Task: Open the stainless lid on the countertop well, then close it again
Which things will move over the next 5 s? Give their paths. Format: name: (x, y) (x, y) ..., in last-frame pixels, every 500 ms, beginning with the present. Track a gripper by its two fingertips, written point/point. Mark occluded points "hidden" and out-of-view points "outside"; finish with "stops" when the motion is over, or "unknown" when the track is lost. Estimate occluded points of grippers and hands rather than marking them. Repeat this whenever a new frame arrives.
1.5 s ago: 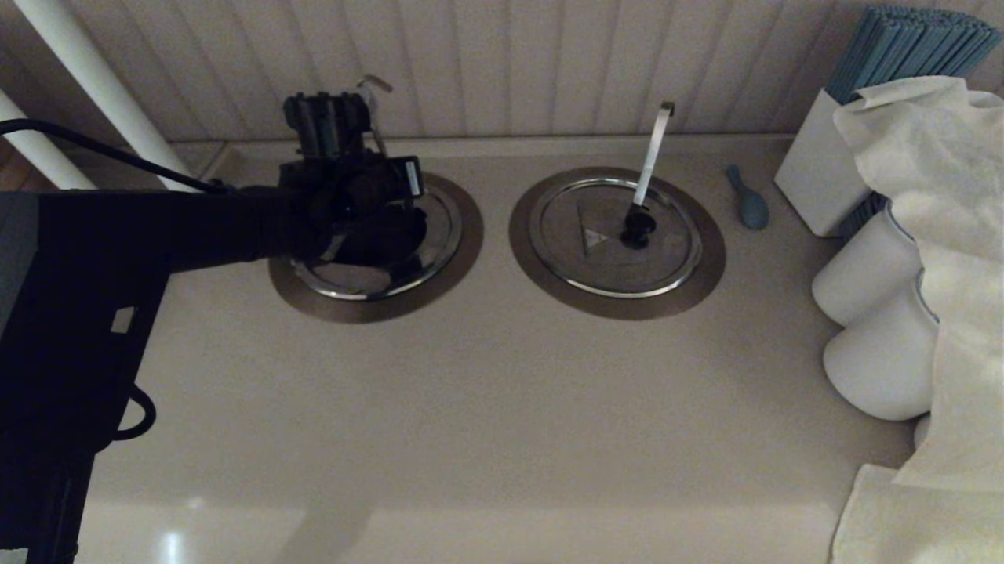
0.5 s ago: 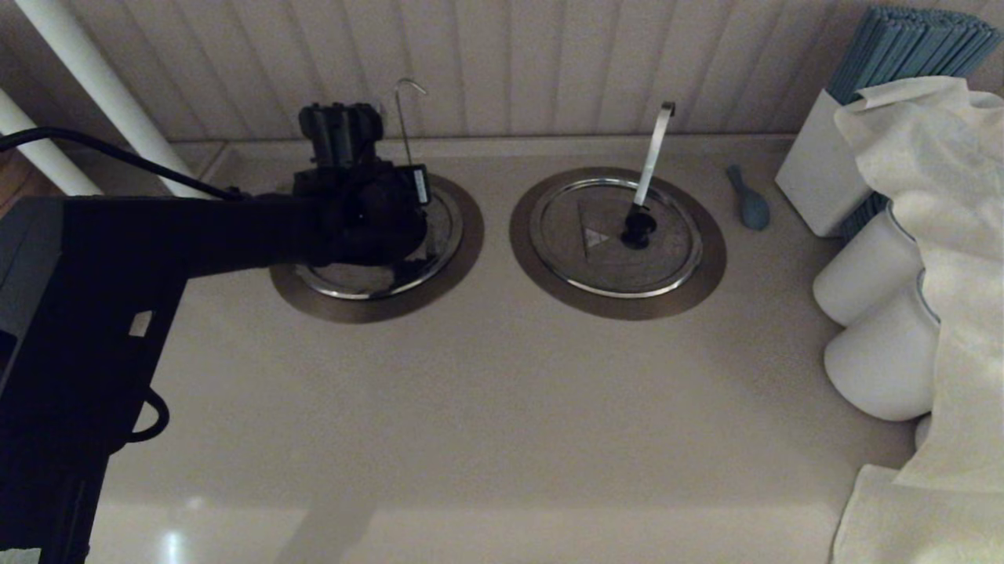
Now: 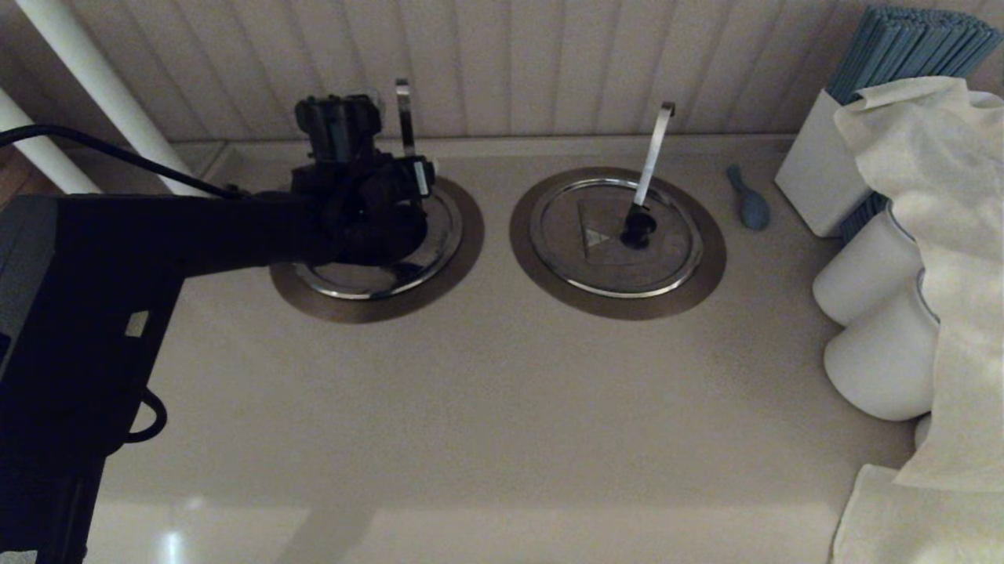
steel ladle with hooked handle: (409, 160) (408, 161) (407, 163) (414, 169) (423, 175) stops
robot's left gripper: (383, 165)/(437, 159) (390, 167)/(452, 160) (412, 175)/(478, 167) (422, 176)/(490, 168) (399, 154)/(472, 144) (273, 125)/(346, 107) (240, 163)/(301, 129) (226, 192)/(290, 163) (245, 209)/(308, 185) (250, 217)/(316, 197) (256, 218)/(321, 198)

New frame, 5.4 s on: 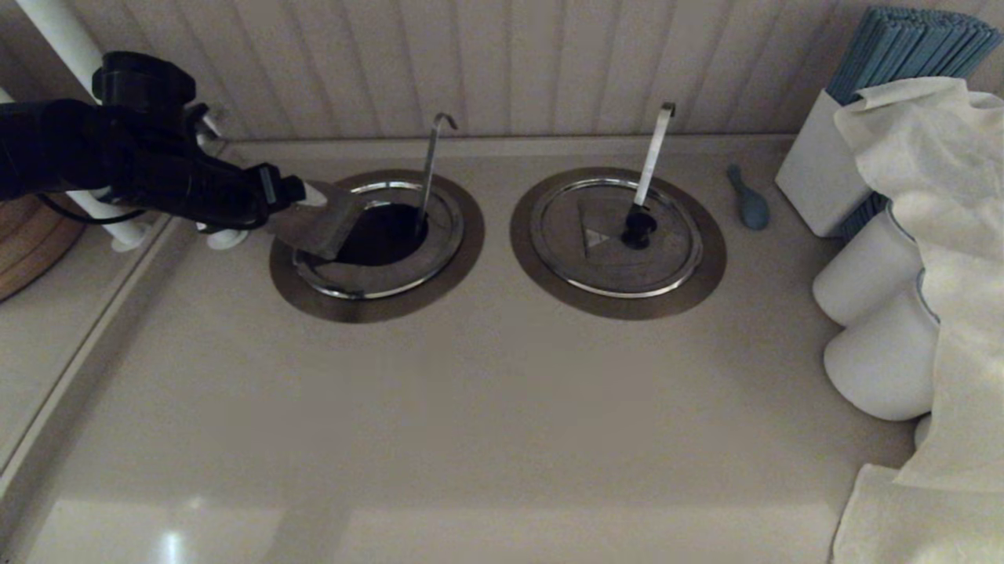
stainless hinged lid with black knob: (314, 218) (318, 215) (317, 212) (318, 211) (321, 210) (324, 210) (329, 211) (336, 213) (371, 227) (386, 233) (386, 233)
robot's left gripper: (264, 220)/(326, 199) (270, 213)/(330, 188) (272, 207)/(333, 180) (270, 202)/(332, 174) (279, 199)/(340, 171) (287, 197)/(349, 168) (301, 198)/(364, 170) (307, 197)/(370, 168) (324, 202)/(387, 175) (339, 200)/(404, 173) (370, 200)/(438, 181)

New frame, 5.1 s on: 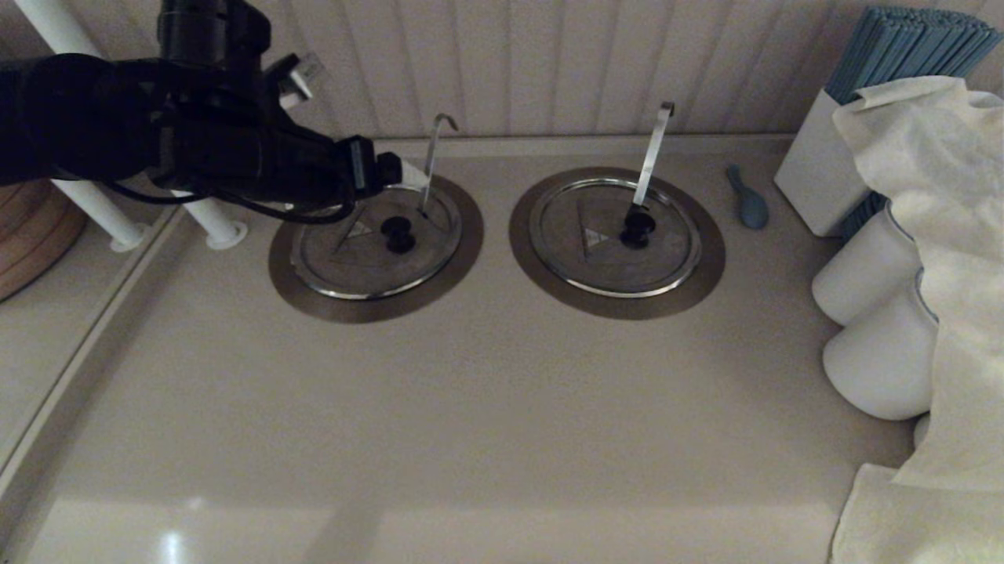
robot's left gripper: (353, 194)/(422, 177) (242, 150)/(280, 143) outside/(0, 219) outside outside outside stops

